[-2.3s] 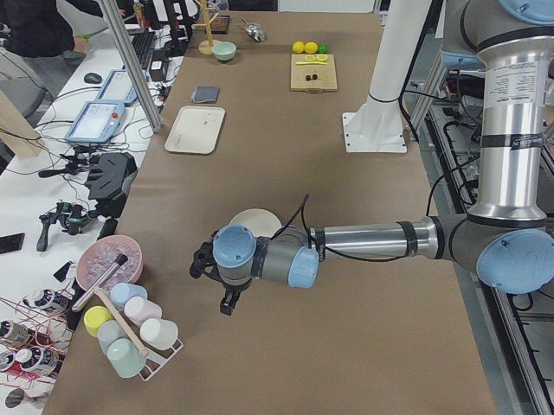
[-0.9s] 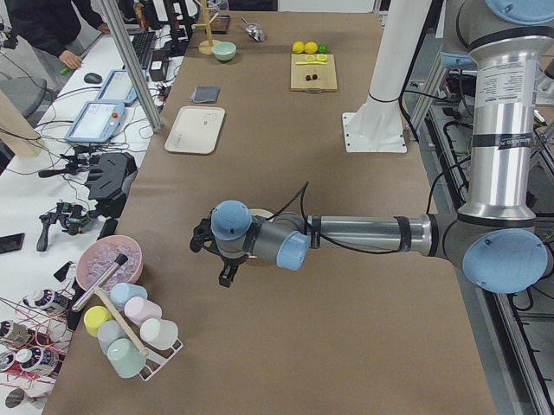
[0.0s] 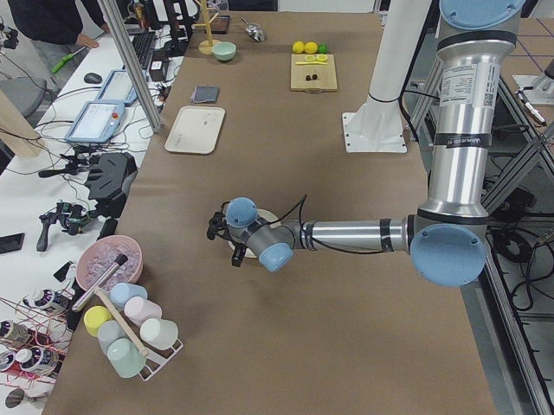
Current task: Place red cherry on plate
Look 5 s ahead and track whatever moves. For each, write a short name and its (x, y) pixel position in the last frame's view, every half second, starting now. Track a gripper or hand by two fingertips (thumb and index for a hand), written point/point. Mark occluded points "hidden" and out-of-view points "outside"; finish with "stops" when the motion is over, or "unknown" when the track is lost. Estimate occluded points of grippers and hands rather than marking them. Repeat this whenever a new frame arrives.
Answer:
round cream plate: (255, 233) (256, 232) (256, 231) (257, 223) (260, 205) (257, 167) (257, 138) (263, 128) (275, 125) (282, 124) (282, 125)
hand on the left: (95, 41)/(99, 46) (98, 41)/(102, 46) (101, 42)/(105, 47) (104, 43)/(108, 48) (107, 43)/(111, 49) (101, 42)/(105, 48) (99, 41)/(103, 47) (99, 40)/(104, 46) (97, 40)/(101, 45) (98, 40)/(102, 45) (104, 40)/(109, 45)
robot's left gripper: (239, 261)/(247, 238) (243, 262)/(252, 240) (246, 267)/(253, 249) (249, 258)/(250, 256) (251, 236)/(251, 234) (244, 192)/(244, 191) (252, 157)/(252, 156) (269, 139)/(269, 138) (282, 137)/(282, 136) (281, 138)/(281, 137) (277, 145)/(278, 132)

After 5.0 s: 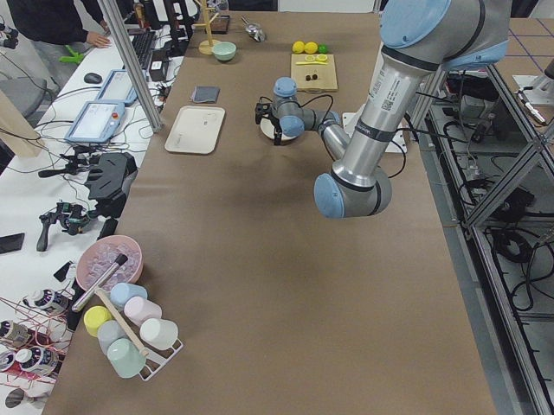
dark red cherry pair: (312, 77) (312, 77) (312, 77) (312, 77) (312, 77) (312, 77) (312, 77) (312, 77) (312, 77) (309, 64) (306, 49)
hand on the left: (105, 40)/(109, 45) (104, 39)/(109, 44) (103, 35)/(107, 40) (99, 20)/(101, 25) (95, 5)/(95, 10) (92, 3)/(94, 8) (91, 23)/(94, 28) (84, 38)/(88, 45) (68, 21)/(73, 31) (61, 13)/(67, 22) (55, 6)/(63, 13)
hand on the right: (106, 27)/(110, 31) (106, 27)/(110, 31) (106, 27)/(110, 31) outside outside (87, 22)/(89, 29) (86, 22)/(88, 29) (80, 23)/(81, 30) (68, 24)/(66, 32) (62, 18)/(61, 25) (56, 11)/(57, 18)
robot's left gripper: (276, 145)/(277, 132) (265, 149)/(267, 130) (256, 156)/(260, 134) (253, 170)/(259, 147) (250, 169)/(257, 145) (248, 163)/(256, 140) (250, 158)/(258, 135) (250, 156)/(258, 132) stops
robot's right gripper: outside outside outside (288, 11)/(287, 5) (295, 40)/(295, 32) (304, 58)/(304, 50) (309, 73)/(309, 63) (309, 80)/(310, 71) (311, 81)/(311, 77) (311, 76)/(311, 75) (305, 53)/(306, 52)

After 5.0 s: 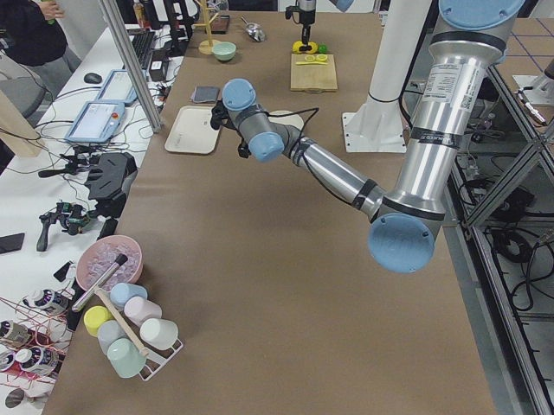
dark red cherry pair: (306, 48) (294, 49) (282, 49) (275, 61) (273, 89) (271, 117) (281, 119) (292, 117) (290, 118) stops
hand on the right: (55, 10)/(56, 17) (66, 10)/(68, 17) (77, 10)/(80, 17) (84, 10)/(87, 17) outside outside outside outside outside outside outside
robot's left gripper: (248, 154)/(256, 130) (245, 157)/(253, 134) (235, 206)/(244, 182) (236, 252)/(242, 225) (245, 275)/(249, 246) (251, 290)/(253, 260) (257, 300)/(257, 269) stops
robot's right gripper: (305, 51)/(305, 50) (293, 29)/(294, 28) (279, 35)/(279, 34) (271, 65)/(271, 63) (262, 102)/(262, 101) (268, 123)/(268, 121) (282, 123)/(281, 121) (291, 119)/(290, 117) (290, 120)/(290, 119) (287, 121)/(287, 119) (283, 122)/(282, 113)

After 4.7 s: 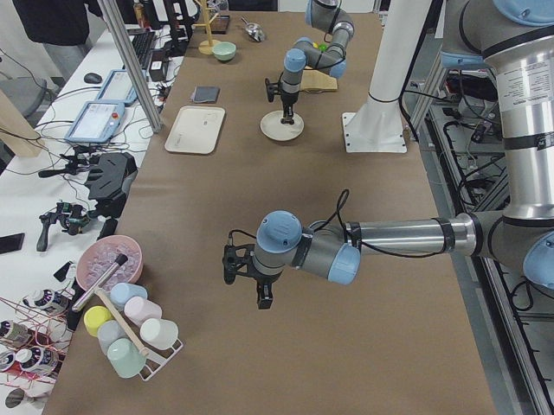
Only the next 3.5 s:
robot's left gripper: (260, 301)/(259, 270) (262, 303)/(261, 272) (264, 303)/(265, 271) (256, 288)/(261, 258) (242, 255)/(247, 227) (237, 241)/(242, 215) (239, 273)/(245, 246) (237, 299)/(244, 270)
robot's right gripper: (286, 122)/(285, 118) (277, 112)/(275, 100) (263, 57)/(260, 46) (264, 21)/(260, 10) (276, 3)/outside (280, 3)/outside stops

